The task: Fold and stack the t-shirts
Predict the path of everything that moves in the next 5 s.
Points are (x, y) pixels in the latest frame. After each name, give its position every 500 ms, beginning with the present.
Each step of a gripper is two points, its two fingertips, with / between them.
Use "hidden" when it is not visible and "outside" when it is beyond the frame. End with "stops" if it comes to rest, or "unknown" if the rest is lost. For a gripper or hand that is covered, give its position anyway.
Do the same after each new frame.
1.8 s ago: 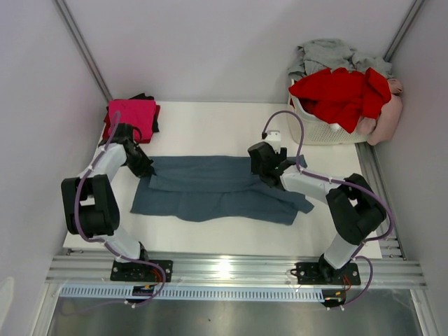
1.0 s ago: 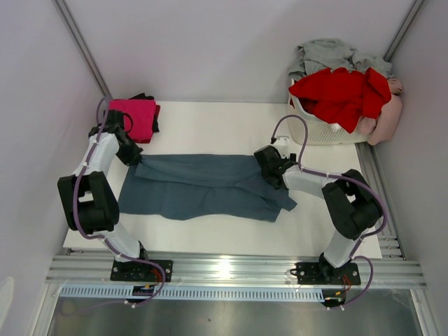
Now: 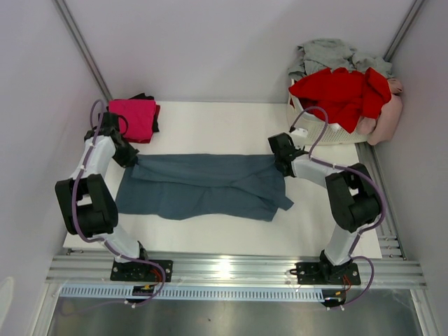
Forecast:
robot's left gripper: (136, 164)/(136, 164) (135, 163)/(135, 163) (134, 162)/(134, 162) (129, 163)/(129, 163) (123, 165)/(123, 165) (124, 164)/(124, 164) (125, 165)/(125, 165) (124, 166)/(124, 166) stops
robot's right gripper: (286, 161)/(293, 163) (285, 165)/(290, 167) (287, 162)/(287, 162) (287, 161)/(287, 161) (290, 160)/(290, 160) (293, 158)/(293, 158) (284, 158)/(286, 159) (270, 156)/(273, 157) (271, 156)/(271, 156) (282, 155)/(282, 155) (284, 156)/(285, 156)

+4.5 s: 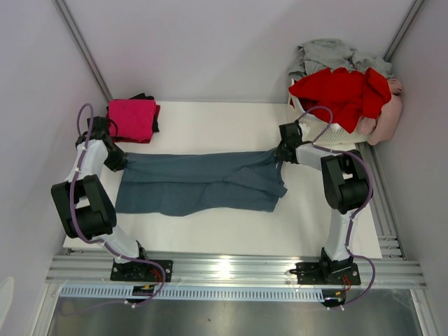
robot's left gripper: (124, 168)/(124, 168) (124, 168)/(124, 168) (120, 173)/(128, 164) (140, 163)/(146, 156) (139, 155)/(145, 149) (129, 153)/(134, 147) (129, 162)/(132, 159) (134, 161)/(136, 159) (137, 168)/(137, 168) (133, 158)/(133, 158) (127, 144)/(127, 143)
robot's right gripper: (281, 155)/(281, 155) (284, 156)/(285, 156) (283, 155)/(286, 156) (245, 148)/(249, 149) (236, 181)/(241, 181) (246, 190)/(251, 190) (251, 183)/(256, 183) stops

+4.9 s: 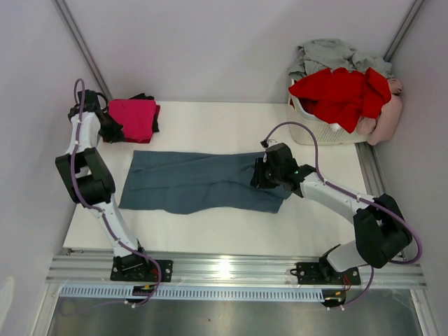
robot's left gripper: (125, 140)/(125, 140) (132, 156)/(136, 153) (131, 165)/(135, 162) (135, 170)/(135, 170) (129, 148)/(129, 148) (125, 148)/(125, 148) (120, 156)/(132, 147) (118, 169)/(135, 155) (126, 179)/(140, 165) (129, 172)/(134, 167) (140, 178)/(148, 169)
robot's right gripper: (251, 183)/(256, 183) (252, 184)/(257, 183) (251, 183)/(256, 182) (250, 182)/(255, 182) (249, 182)/(254, 181) (249, 181)/(254, 181) (248, 175)/(253, 175) (248, 181)/(253, 180) (250, 188)/(255, 188) (252, 189)/(257, 189) (262, 189)/(267, 189)

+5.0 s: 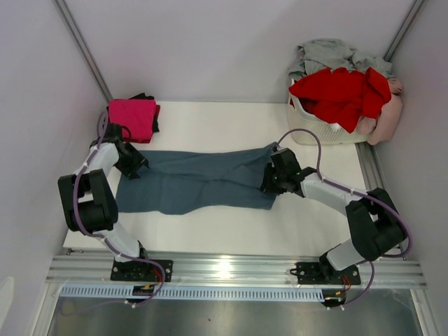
blue-gray t-shirt: (199, 180) (199, 180) (199, 180) (198, 179) (198, 179) (202, 178) (214, 181) (220, 182) stops
robot's left gripper: (139, 176)/(147, 168) (129, 190)/(139, 178) (124, 208)/(135, 196) (133, 204)/(133, 204) (136, 198)/(136, 198) (132, 187)/(132, 187) (144, 185)/(144, 185) (145, 214)/(162, 200) (150, 225)/(163, 212) (149, 230)/(162, 217) (157, 226)/(158, 225)
robot's right gripper: (261, 189)/(267, 189) (269, 199)/(275, 200) (266, 206)/(271, 208) (258, 200)/(262, 201) (262, 198)/(262, 198) (273, 180)/(273, 180) (290, 179)/(290, 179) (300, 178)/(300, 178) stops

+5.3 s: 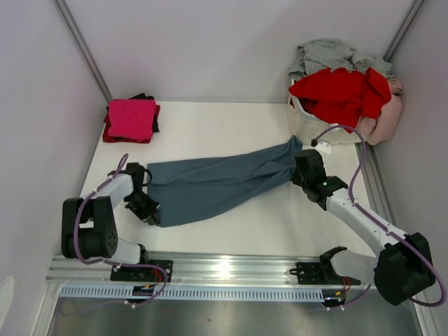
blue-gray t-shirt: (220, 183) (222, 176) (223, 171) (225, 169) (227, 168) (229, 168) (230, 168) (230, 168) (222, 168) (203, 168) (201, 160)
robot's left gripper: (158, 224)/(158, 224) (148, 210)/(148, 210) (144, 181)/(144, 181) (150, 165)/(150, 165) (155, 161)/(155, 161) (156, 160)/(157, 160) (153, 165)/(163, 154) (158, 167)/(169, 156) (157, 171)/(168, 161) (158, 169)/(170, 160) (163, 171)/(176, 163)
robot's right gripper: (298, 173)/(298, 173) (305, 172)/(305, 172) (304, 156)/(304, 156) (302, 150)/(302, 150) (300, 149)/(300, 149) (301, 147)/(304, 148) (291, 143)/(309, 149) (273, 156)/(291, 159) (259, 159)/(275, 160) (224, 164)/(233, 163) (228, 152)/(239, 152)

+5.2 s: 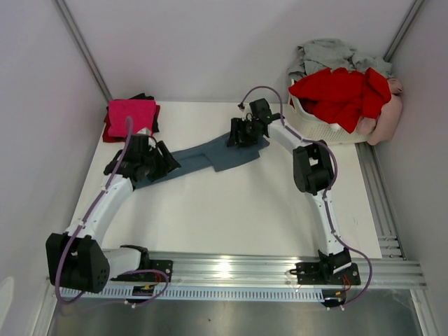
blue-gray t-shirt: (202, 157) (204, 154) (203, 155) (203, 155) (203, 155) (202, 155) (203, 156) (205, 167) (212, 179) (226, 190) (230, 190)
robot's left gripper: (167, 173)/(179, 166) (159, 168)/(173, 162) (157, 174)/(169, 171) (151, 179)/(163, 176) (147, 178)/(157, 174) (151, 177)/(155, 176) (156, 178)/(156, 178) (169, 194)/(169, 194) (201, 220)/(201, 220) (242, 235)/(242, 235) (231, 192)/(231, 192)
robot's right gripper: (229, 146)/(240, 146) (233, 143)/(247, 141) (229, 156)/(242, 153) (231, 163)/(244, 162) (231, 153)/(244, 152) (233, 147)/(245, 148) (234, 144)/(247, 145) (240, 138)/(252, 141) (235, 134)/(244, 137) (224, 129)/(232, 132) (228, 118)/(238, 120)

